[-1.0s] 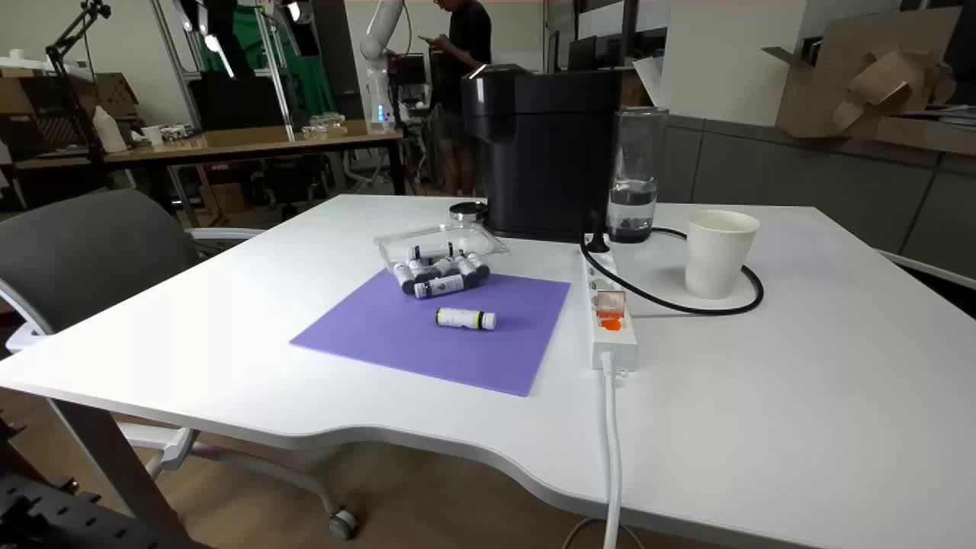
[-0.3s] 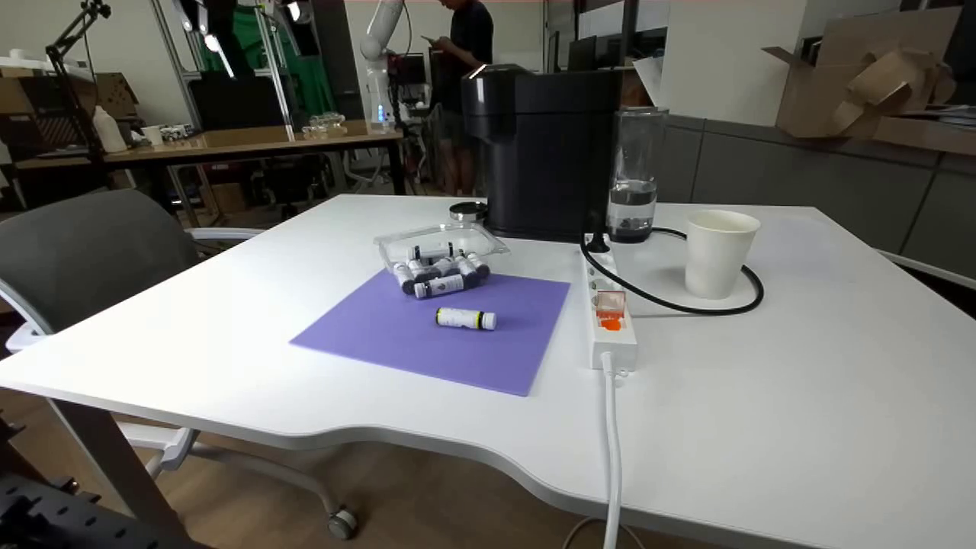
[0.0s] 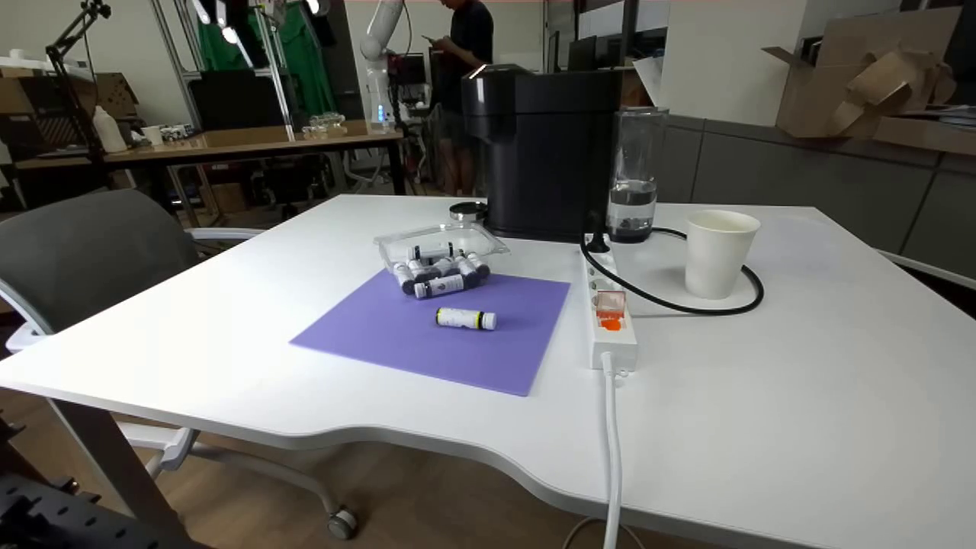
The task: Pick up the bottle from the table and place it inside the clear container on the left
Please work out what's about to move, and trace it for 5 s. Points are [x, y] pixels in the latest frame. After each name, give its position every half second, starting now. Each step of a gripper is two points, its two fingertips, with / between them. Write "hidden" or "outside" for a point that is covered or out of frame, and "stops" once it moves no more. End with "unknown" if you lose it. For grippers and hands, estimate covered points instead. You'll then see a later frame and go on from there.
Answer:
small white bottle with yellow label: [465, 319] [465, 319] [465, 319] [465, 319] [465, 319] [465, 319] [465, 319] [465, 319] [466, 321] [471, 306] [478, 241]
gripper: [326, 46]/[264, 65] [416, 63]/[346, 84] [432, 121]/[360, 137] [428, 131]/[358, 145] [436, 188]/[376, 205] [480, 243]/[436, 270] [497, 274]/[456, 306] [494, 300]/[455, 329] [478, 316]/[461, 329] [480, 305]/[467, 314] [489, 239]/[475, 247]

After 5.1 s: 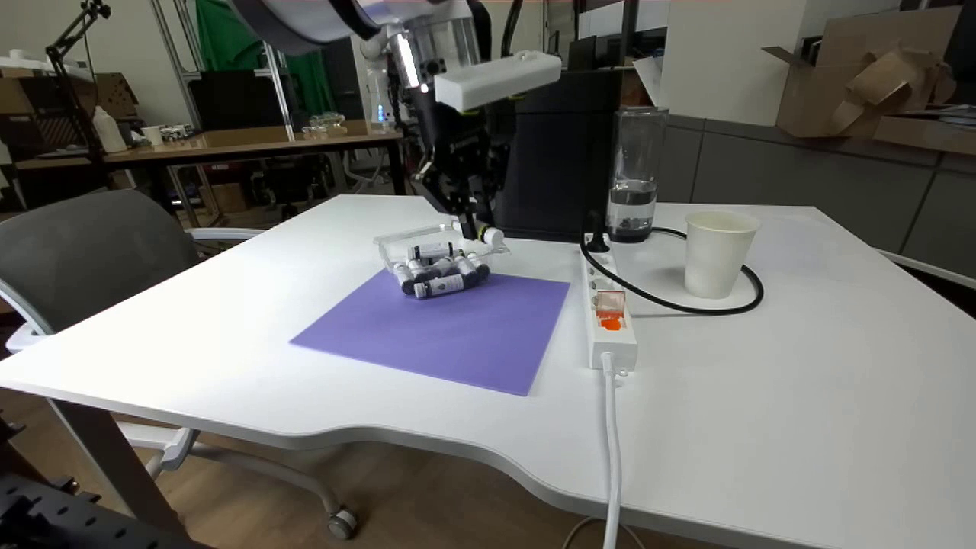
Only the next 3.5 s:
small white bottle with yellow label: [479, 232] [470, 220] [461, 207] [454, 229] [454, 239] [455, 248] [458, 258] [459, 261]
gripper: [488, 229]/[474, 237] [482, 192]/[468, 199] [470, 207]/[456, 213] [464, 229]/[450, 235] [464, 238]/[450, 244] [461, 245]/[448, 251] [469, 239]/[437, 253] [470, 207]/[422, 227]

